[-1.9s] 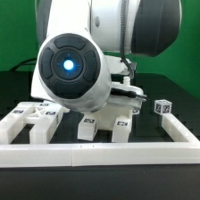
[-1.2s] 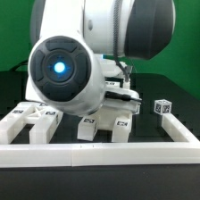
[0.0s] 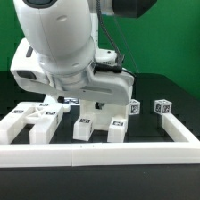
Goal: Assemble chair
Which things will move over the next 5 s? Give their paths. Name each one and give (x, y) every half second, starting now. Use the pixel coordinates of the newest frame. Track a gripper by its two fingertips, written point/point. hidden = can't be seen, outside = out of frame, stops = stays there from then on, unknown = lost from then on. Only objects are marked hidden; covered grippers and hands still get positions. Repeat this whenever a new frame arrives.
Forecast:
gripper: (64, 102)/(96, 106) (61, 105)/(94, 109) (51, 100)/(87, 102) (33, 101)/(70, 102) (18, 98)/(55, 99) (15, 108)/(51, 111) (17, 109)/(52, 112) (21, 111)/(57, 112) (23, 116)/(58, 118) (22, 122)/(57, 123) (23, 125)/(57, 127)

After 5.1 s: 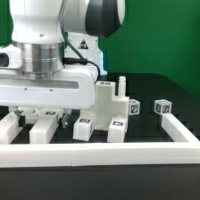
white chair backrest: (31, 121) (29, 121) (27, 115) (25, 101) (24, 87) (25, 85) (32, 68) (50, 68) (77, 67) (83, 68) (97, 67)
gripper: (24, 126)/(57, 128) (26, 130)/(57, 132) (34, 131)/(49, 131) (34, 123)/(49, 124) (29, 95)/(44, 96) (28, 89)/(44, 89) (36, 74)/(52, 73) (52, 74)/(66, 75) (81, 73)/(96, 74) (96, 71)/(111, 72) (104, 72)/(119, 73)

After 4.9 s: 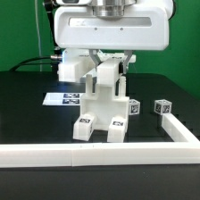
white chair backrest: (96, 67) (102, 68) (104, 69) (105, 68) (105, 68) (107, 67) (105, 69) (105, 69) (105, 70) (104, 71) (104, 72)
gripper: (104, 72)/(119, 73) (113, 73)/(129, 74) (114, 75)/(129, 75) (115, 75)/(130, 75) (115, 74)/(130, 74) (116, 72)/(131, 73) (115, 74)/(130, 74) (115, 74)/(130, 74) (115, 74)/(130, 74) (114, 75)/(129, 75) (114, 75)/(129, 76)

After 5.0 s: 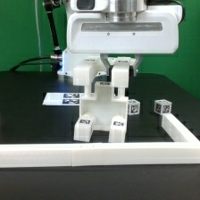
white chair seat: (102, 111) (103, 111) (101, 111) (98, 110) (100, 106) (101, 102) (102, 102) (102, 102) (102, 102) stops
white chair backrest: (104, 72) (105, 74) (103, 79) (99, 89) (100, 87) (102, 85) stops
gripper: (114, 75)/(129, 76) (116, 79)/(131, 79) (113, 84)/(127, 84) (111, 87)/(127, 88) (102, 87)/(135, 88) (100, 86)/(133, 88) (101, 66)/(133, 66) (99, 66)/(131, 66) (92, 71)/(123, 70) (91, 75)/(122, 74) (89, 78)/(120, 78)

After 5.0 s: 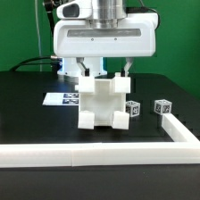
white chair seat: (103, 103) (100, 110) (94, 115) stops
white chair backrest: (103, 85) (100, 90) (95, 94) stops
gripper: (89, 78)/(120, 78) (86, 84)/(119, 84) (79, 88)/(113, 88) (88, 79)/(122, 80) (103, 59)/(136, 59) (114, 61)/(145, 60) (132, 66)/(162, 66) (137, 69)/(167, 69) (142, 75)/(171, 75) (144, 79)/(173, 80) (152, 90)/(179, 91)

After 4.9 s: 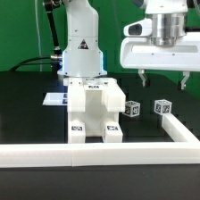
white cube nut: (163, 107) (163, 107) (163, 107) (163, 107) (163, 107) (163, 107) (163, 106) (157, 83) (154, 70) (148, 65) (140, 57)
gripper: (151, 88)/(179, 89) (152, 91)/(180, 93) (152, 99)/(179, 101) (151, 106)/(177, 109) (151, 107)/(177, 111) (157, 108)/(173, 110) (155, 106)/(171, 108) (151, 86)/(168, 87) (146, 73)/(164, 73) (133, 66)/(151, 65) (130, 60)/(150, 59)

